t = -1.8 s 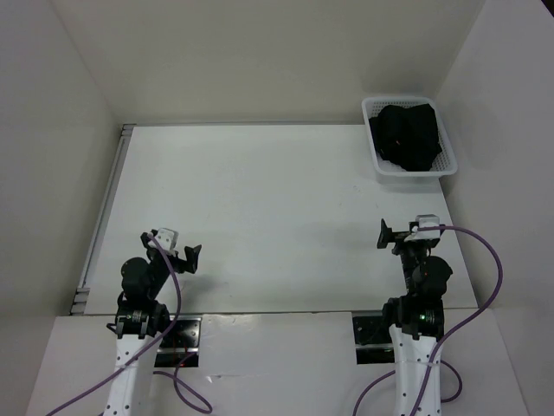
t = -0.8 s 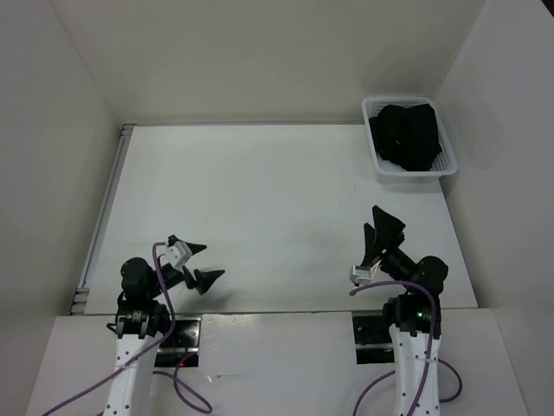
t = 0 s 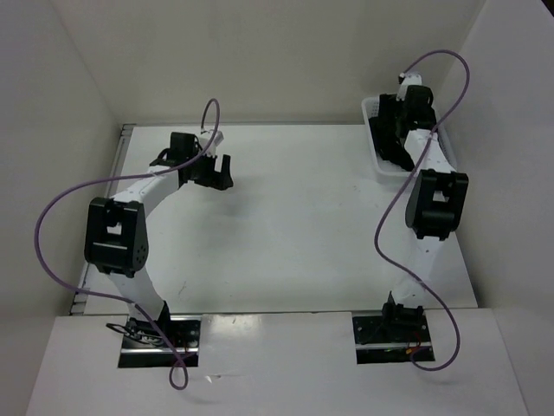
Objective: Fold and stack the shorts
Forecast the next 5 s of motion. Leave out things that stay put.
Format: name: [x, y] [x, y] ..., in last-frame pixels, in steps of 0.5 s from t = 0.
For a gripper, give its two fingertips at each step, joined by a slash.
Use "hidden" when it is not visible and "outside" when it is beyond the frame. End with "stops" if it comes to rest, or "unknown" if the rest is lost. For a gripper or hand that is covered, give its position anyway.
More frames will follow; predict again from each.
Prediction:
black shorts: [407, 136] [407, 136] [404, 128] [342, 65] [286, 146] [275, 172] [275, 172] [275, 172] [267, 171] [265, 170] [268, 174]
robot's left gripper: [212, 177]/[233, 183] [215, 186]/[237, 193] [208, 171]/[231, 179] [169, 175]/[198, 181] [156, 177]/[186, 181] [181, 205]/[206, 210] [190, 170]/[211, 173] [203, 180]/[203, 180] [197, 198]/[197, 198] [191, 190]/[191, 190] [195, 184]/[195, 184]
robot's right gripper: [382, 117]/[409, 116] [387, 138]/[401, 143] [407, 112]/[407, 112] [325, 12]/[325, 12] [287, 132]/[297, 127] [294, 156]/[308, 145] [288, 196]/[296, 183] [294, 198]/[301, 185] [294, 199]/[294, 199] [309, 144]/[309, 144] [307, 146]/[326, 141]

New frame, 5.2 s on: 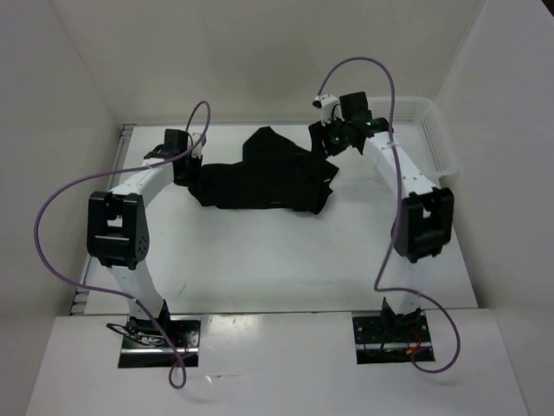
black shorts: [269, 177] [269, 177] [269, 177] [263, 166] [258, 168] [267, 193] [260, 151] [266, 198] [265, 225] [265, 225] [260, 220]
robot's left gripper: [197, 185]/[197, 185] [199, 188]/[199, 188] [201, 192]/[201, 192] [194, 165]/[194, 165] [175, 172]/[175, 172] [180, 212]/[180, 212] [136, 96]/[136, 96] [173, 225]/[173, 225] [171, 250]/[189, 251] [183, 225]/[205, 229] [199, 213]/[199, 213]
robot's right gripper: [311, 156]/[324, 149] [314, 231]/[322, 221] [308, 213]/[318, 203] [301, 147]/[301, 147] [319, 172]/[319, 172] [329, 223]/[329, 223] [311, 111]/[311, 111] [331, 227]/[331, 227] [346, 257]/[349, 243] [356, 246]/[363, 222] [321, 198]/[338, 181]

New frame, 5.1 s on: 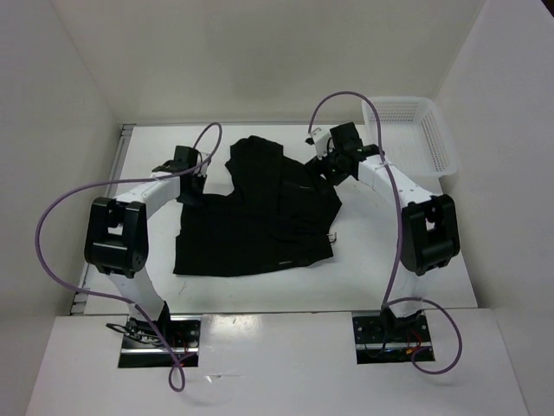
black shorts: [259, 218] [259, 218] [259, 218] [258, 218] [251, 223] [245, 225] [243, 224] [242, 224] [242, 227] [239, 226] [237, 225]
robot's left gripper: [192, 203]/[199, 205] [210, 144]/[231, 149] [232, 165]/[249, 171] [238, 169]/[238, 169] [224, 152]/[224, 152] [189, 213]/[192, 213] [200, 162]/[215, 165] [206, 183]/[221, 185] [212, 194]/[212, 194] [174, 189]/[176, 189] [174, 194]/[188, 194]
robot's right gripper: [316, 189]/[334, 175] [324, 180]/[339, 174] [330, 179]/[345, 173] [324, 184]/[335, 178] [312, 192]/[323, 184] [307, 191]/[307, 191] [306, 193]/[306, 193] [306, 194]/[306, 194] [309, 193]/[309, 193] [313, 184]/[313, 184] [297, 193]/[297, 193]

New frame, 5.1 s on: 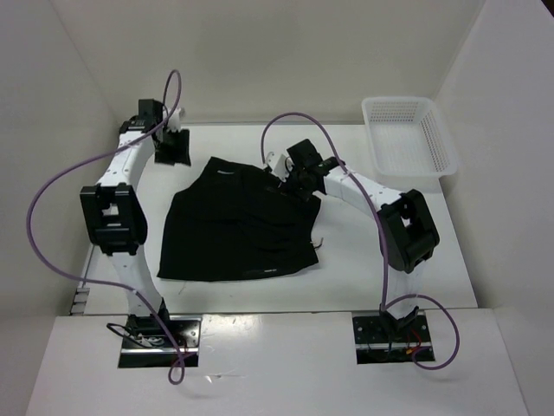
black shorts: [236, 224] [237, 224] [238, 225] [243, 217] [252, 195] [255, 210] [252, 231] stops
robot's left gripper: [176, 165]/[191, 165] [212, 160]/[228, 163] [207, 159]/[224, 162] [228, 163]/[228, 163] [205, 115]/[205, 115] [190, 202]/[190, 202] [186, 245]/[186, 245] [178, 264]/[187, 267] [184, 241]/[196, 245] [193, 235]/[204, 238] [193, 223]/[205, 225]
robot's right gripper: [298, 193]/[298, 193] [299, 203]/[306, 191] [309, 203]/[322, 191] [312, 203]/[312, 203] [320, 156]/[320, 156] [321, 189]/[321, 189] [319, 219]/[319, 219] [328, 249]/[327, 231] [298, 233]/[298, 220] [301, 245]/[305, 235] [301, 208]/[324, 204]

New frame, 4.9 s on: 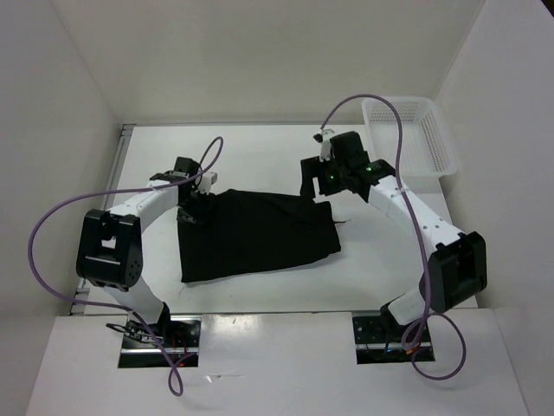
black shorts: [252, 235] [252, 235] [252, 235] [252, 234] [254, 227] [256, 221] [266, 200] [264, 196] stops
robot's left gripper: [195, 225]/[207, 228] [182, 227]/[197, 229] [183, 236]/[198, 238] [183, 235]/[198, 237] [181, 232]/[196, 234] [183, 218]/[200, 219] [210, 197]/[211, 197] [228, 188]/[229, 188] [222, 187]/[226, 188] [201, 171]/[214, 173] [222, 179]/[236, 182]
robot's right gripper: [301, 193]/[323, 187] [311, 234]/[334, 240] [321, 233]/[344, 242] [318, 251]/[335, 261] [326, 247]/[328, 248] [331, 216]/[333, 216] [341, 175]/[344, 174] [274, 189]/[274, 186] [254, 212]/[254, 205] [231, 196]/[237, 180] [261, 202]/[267, 184]

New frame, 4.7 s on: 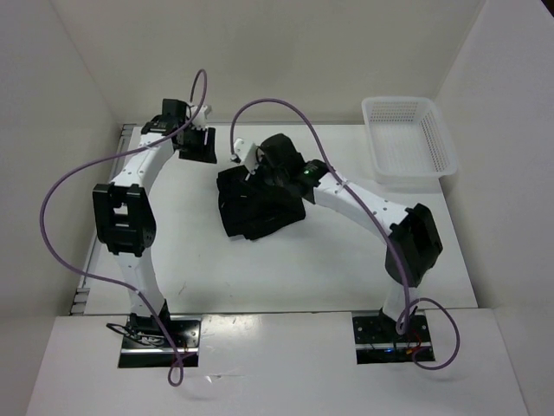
robot's left gripper: [202, 160]/[217, 162] [224, 186]/[236, 188] [232, 190]/[232, 190] [233, 186]/[233, 186] [213, 180]/[228, 182] [217, 213]/[231, 215] [228, 219]/[234, 220] [231, 224]/[231, 224] [219, 229]/[229, 229] [216, 173]/[233, 176] [224, 179]/[228, 180]
robot's right gripper: [254, 187]/[262, 172] [259, 207]/[264, 187] [264, 210]/[264, 210] [259, 227]/[259, 227] [252, 237]/[255, 213] [283, 199]/[297, 190] [287, 179]/[301, 176] [291, 170]/[291, 170] [281, 160]/[297, 162] [293, 188]/[310, 182] [293, 227]/[303, 222]

